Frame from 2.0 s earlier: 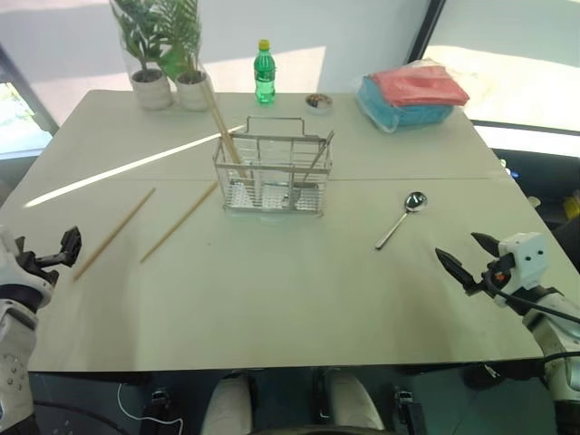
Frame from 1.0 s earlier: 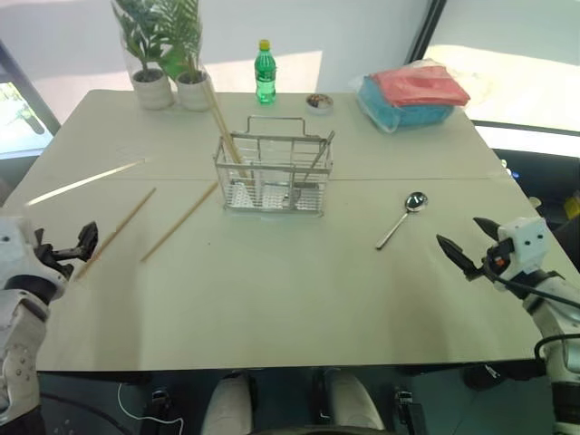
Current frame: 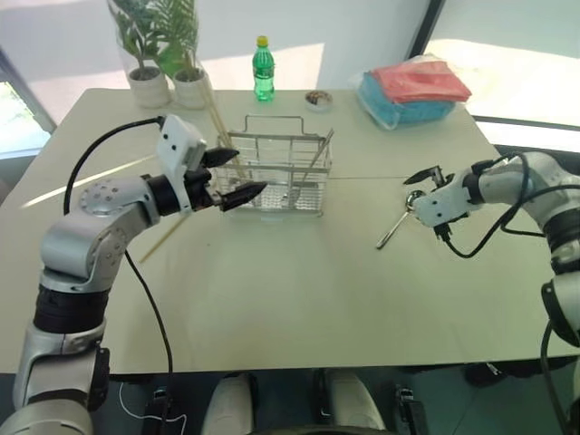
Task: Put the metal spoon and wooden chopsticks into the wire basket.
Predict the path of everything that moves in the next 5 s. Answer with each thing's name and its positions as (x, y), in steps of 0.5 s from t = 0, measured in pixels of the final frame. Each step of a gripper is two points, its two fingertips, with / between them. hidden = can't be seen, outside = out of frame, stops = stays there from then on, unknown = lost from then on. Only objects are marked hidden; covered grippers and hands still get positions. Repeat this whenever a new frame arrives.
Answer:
metal spoon: (402, 219) (402, 219) (402, 220) (395, 216) (374, 193) (352, 96) (294, 99) (302, 138) (319, 177) (321, 178) (323, 179)
left gripper: (267, 184)/(240, 151) (283, 210)/(262, 175) (286, 208)/(264, 174) (285, 203)/(261, 169) (275, 192)/(250, 160) (256, 174)/(229, 140) (253, 169)/(224, 137) (245, 160)/(215, 129) (235, 162)/(203, 133) (202, 177)/(165, 157) (170, 192)/(128, 181)
right gripper: (419, 214)/(403, 183) (408, 221)/(385, 194) (406, 226)/(382, 207) (394, 218)/(389, 214) (368, 198)/(365, 194) (347, 115)/(348, 110) (288, 116)/(289, 111) (296, 131)/(303, 117) (307, 106)/(333, 74) (315, 151)/(335, 117) (323, 196)/(338, 160)

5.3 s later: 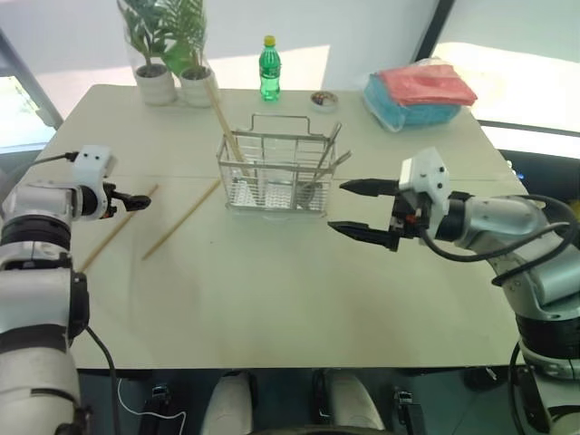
wooden chopstick: (114, 234) (114, 228) (114, 221) (118, 183) (168, 82) (216, 68) (214, 64) (234, 62) (254, 100) (252, 127) (253, 130)
left gripper: (150, 201)/(105, 195) (144, 203)/(111, 199) (134, 196)/(116, 194) (127, 159)/(120, 158) (166, 38)/(160, 38) (218, 23)/(212, 22) (218, 16)/(212, 15) (239, 10)/(232, 9) (271, 45)/(249, 40) (245, 52)/(206, 41) (215, 122)/(175, 110)
right gripper: (327, 223)/(339, 186) (331, 225)/(343, 187) (336, 230)/(346, 191) (343, 224)/(355, 185) (364, 183)/(382, 147) (375, 175)/(395, 141) (376, 177)/(398, 144) (376, 178)/(397, 145) (375, 177)/(397, 145) (375, 176)/(397, 143) (365, 202)/(383, 168)

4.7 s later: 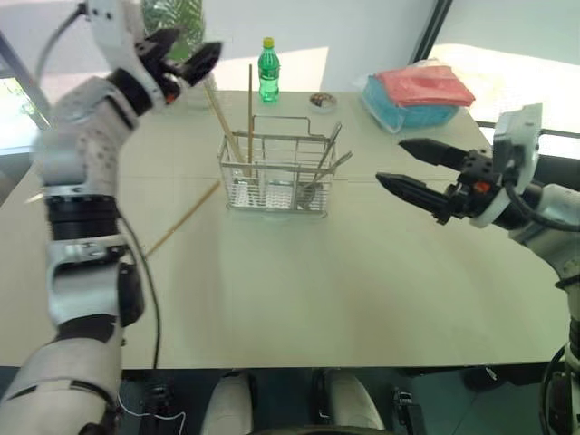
wooden chopstick: (184, 219) (184, 219) (184, 219) (180, 218) (162, 195) (130, 144) (178, 60) (230, 60) (243, 79) (251, 122) (253, 126)
left gripper: (222, 43)/(179, 30) (210, 174)/(172, 163) (214, 201)/(183, 192) (206, 197)/(190, 189) (180, 172)/(173, 168) (134, 117)/(127, 115) (167, 0)/(161, 0) (226, 0)/(219, 0) (247, 48)/(240, 46) (260, 66)/(235, 67) (251, 43)/(210, 35)
right gripper: (375, 175)/(398, 142) (358, 220)/(373, 185) (353, 238)/(368, 200) (350, 236)/(366, 196) (351, 220)/(368, 181) (355, 197)/(374, 160) (358, 191)/(377, 154) (360, 192)/(380, 154) (361, 196)/(382, 160) (361, 198)/(381, 163) (356, 196)/(376, 163)

